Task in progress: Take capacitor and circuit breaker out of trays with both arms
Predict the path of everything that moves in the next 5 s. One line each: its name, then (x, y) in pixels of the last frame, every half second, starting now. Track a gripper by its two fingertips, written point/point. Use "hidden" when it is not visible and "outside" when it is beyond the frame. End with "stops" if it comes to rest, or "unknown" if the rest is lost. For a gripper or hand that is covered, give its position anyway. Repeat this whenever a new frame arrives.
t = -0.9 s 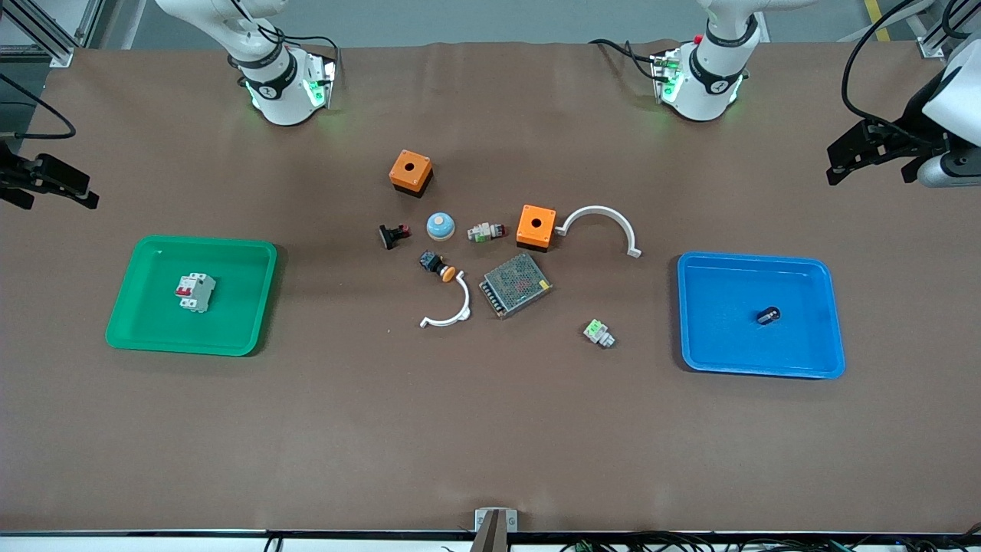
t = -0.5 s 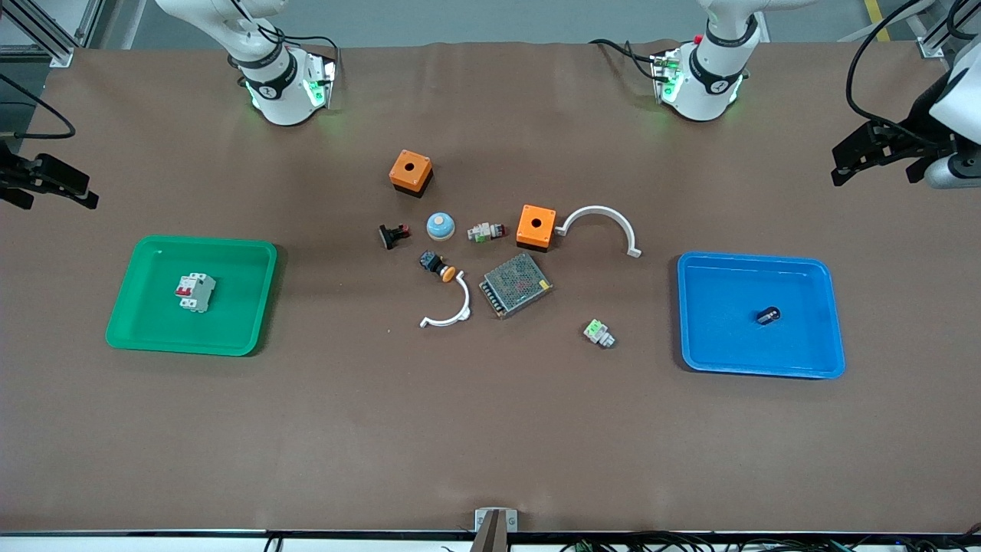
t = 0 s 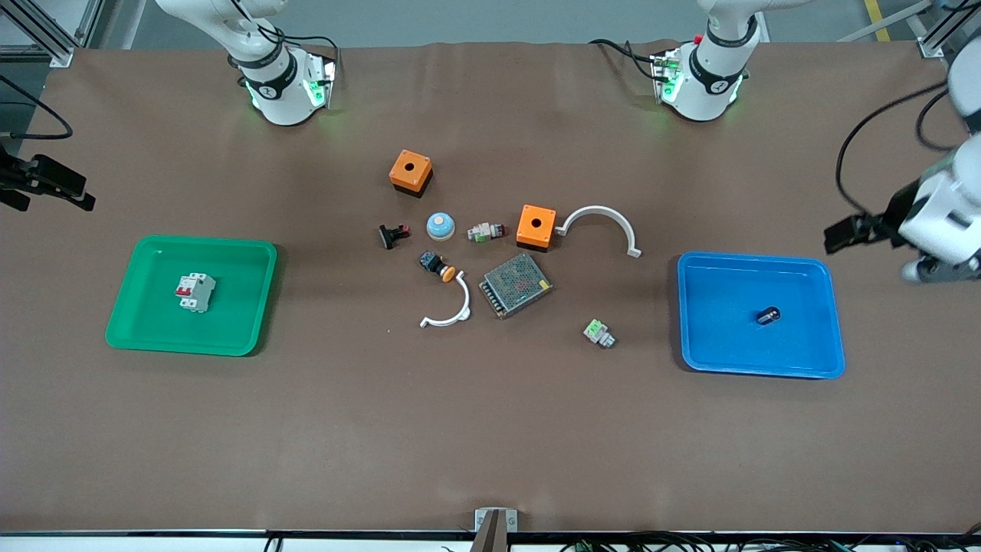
white and red circuit breaker: (195, 291) (195, 291) (195, 291) (195, 291) (195, 291) (206, 291) (268, 291) (344, 288) (388, 288) (405, 291) (405, 293)
small black capacitor: (768, 316) (768, 316) (768, 316) (768, 316) (764, 315) (731, 307) (652, 289) (595, 278) stops
robot's left gripper: (831, 247)/(891, 241) (800, 302)/(844, 294) (767, 319)/(804, 312) (761, 321)/(784, 316) (764, 321)/(777, 318) (720, 310)/(734, 306) (623, 279)/(637, 275) (599, 279)/(612, 273) (594, 289)/(616, 278) (682, 322)/(724, 300) (799, 283)/(859, 268)
robot's right gripper: (31, 206)/(91, 205) (41, 251)/(96, 255) (83, 291)/(130, 297) (148, 297)/(188, 302) (174, 292)/(208, 296) (187, 294)/(202, 296) (216, 300)/(233, 300) (339, 287)/(356, 289) (397, 285)/(413, 287) (396, 289)/(412, 292) (394, 297)/(414, 301)

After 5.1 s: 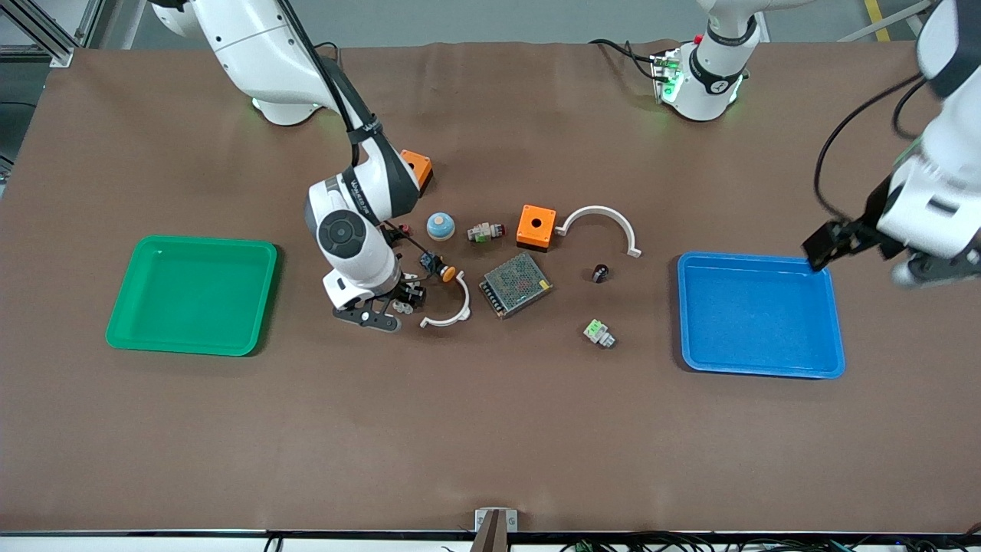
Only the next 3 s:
robot's left gripper: (815, 265)/(880, 253) (864, 198)/(935, 191) (847, 179)/(916, 174) (826, 175)/(893, 172) stops
robot's right gripper: (389, 298)/(414, 304) (308, 310)/(353, 315) (171, 291)/(219, 292) (98, 277)/(152, 281) (77, 276)/(132, 281) (66, 256)/(121, 262) (57, 226)/(112, 231)

